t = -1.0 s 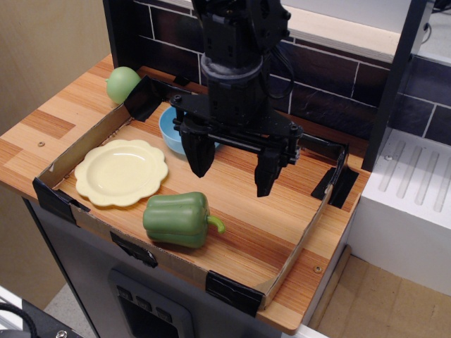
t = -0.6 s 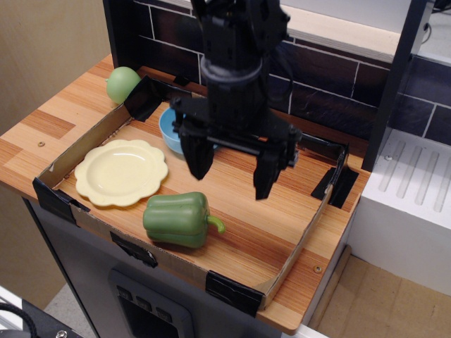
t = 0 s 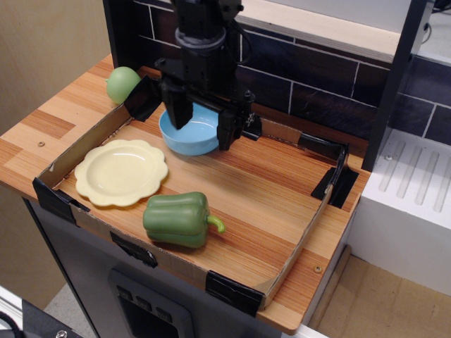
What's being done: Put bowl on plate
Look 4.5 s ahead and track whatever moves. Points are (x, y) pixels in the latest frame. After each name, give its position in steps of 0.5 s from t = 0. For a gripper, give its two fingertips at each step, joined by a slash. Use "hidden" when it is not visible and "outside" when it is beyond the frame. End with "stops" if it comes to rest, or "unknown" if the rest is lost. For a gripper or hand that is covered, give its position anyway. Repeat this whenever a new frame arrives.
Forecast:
light blue bowl: (192, 128) (192, 128) (192, 128) (193, 128) (185, 120) (124, 129) (108, 151) (110, 164) (112, 167) (112, 167)
black robot gripper: (178, 128)/(225, 149) (192, 129)/(228, 155) (205, 139)/(234, 161) (208, 140)/(219, 150) (202, 132)/(212, 142) (143, 140)/(155, 149) (127, 162)/(138, 170) (125, 171)/(140, 180) (115, 156)/(151, 170) (127, 116)/(180, 134)

